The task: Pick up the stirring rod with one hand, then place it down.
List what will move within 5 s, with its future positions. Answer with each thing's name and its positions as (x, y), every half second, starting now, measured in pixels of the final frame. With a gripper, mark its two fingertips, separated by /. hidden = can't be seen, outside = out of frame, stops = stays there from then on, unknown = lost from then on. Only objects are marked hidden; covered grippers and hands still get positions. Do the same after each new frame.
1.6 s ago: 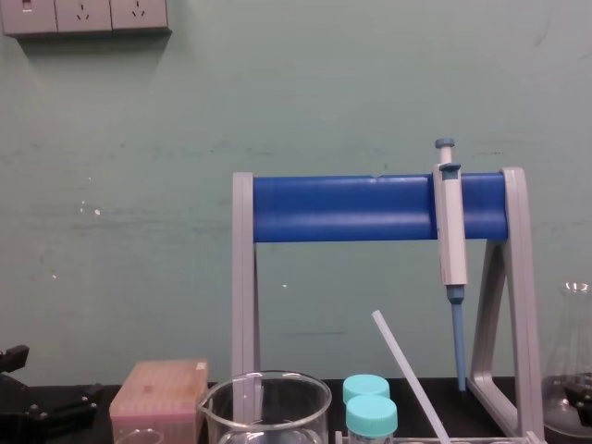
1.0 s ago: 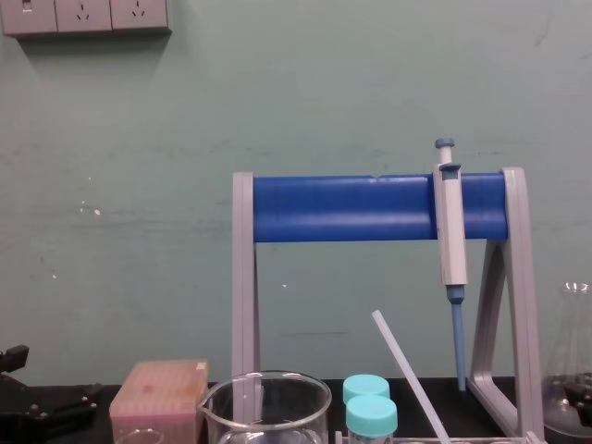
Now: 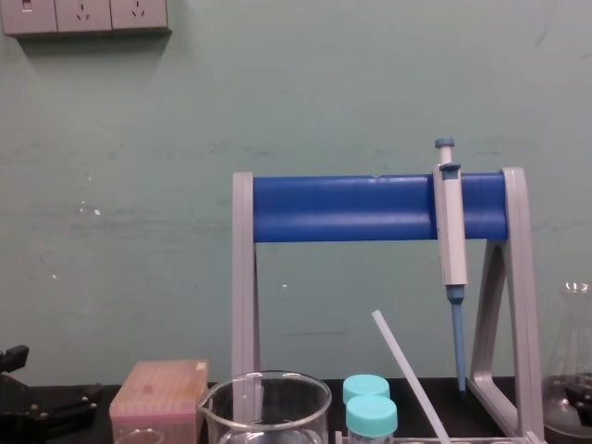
white plastic stirring rod: (442, 434) (442, 434) (442, 434) (442, 434) (442, 434) (442, 434) (442, 434) (442, 434) (442, 434) (445, 410) (448, 380)
right gripper: (568, 394)/(590, 361) (572, 380)/(590, 349) (538, 345)/(564, 318) (446, 281)/(495, 259) (373, 316)/(420, 294) (353, 348)/(401, 325) (344, 362)/(392, 338) (346, 360)/(390, 339) (358, 354)/(378, 344) (373, 322)/(388, 316) (388, 285)/(401, 280)

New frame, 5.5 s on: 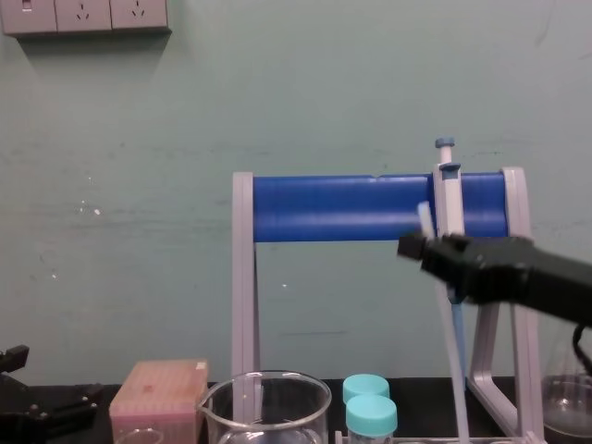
white plastic stirring rod: (451, 350) (475, 214) (494, 154) (496, 159) (496, 161) (496, 164) (496, 167) (496, 167) (498, 169) (495, 216) (488, 286)
right gripper: (402, 247)/(415, 243) (438, 110)/(449, 108) (460, 47)/(470, 48) (462, 51)/(473, 52) (462, 52)/(472, 53) (462, 56)/(472, 57) (462, 58)/(472, 59) (462, 57)/(472, 58) (463, 58)/(473, 59) (458, 105)/(469, 105) (448, 174)/(460, 171)

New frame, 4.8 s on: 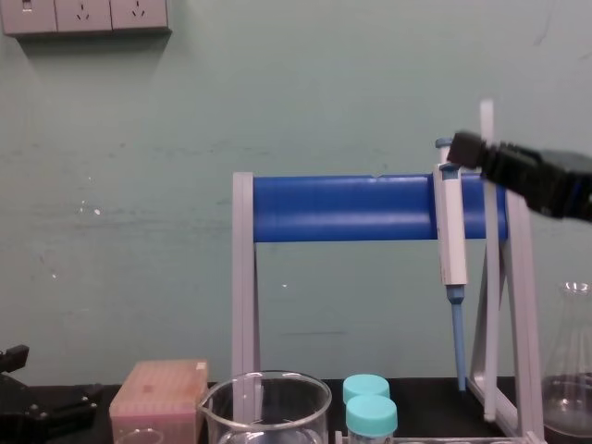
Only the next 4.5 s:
white plastic stirring rod: (492, 261) (481, 324) (462, 368) (465, 405) (467, 423) (457, 428) (449, 432) stops
right gripper: (452, 149)/(463, 146) (442, 213)/(454, 208) (420, 259)/(432, 253) (419, 297)/(431, 290) (419, 315)/(431, 309) (411, 317)/(433, 307) (401, 320)/(437, 303) (443, 297)/(494, 279) outside outside

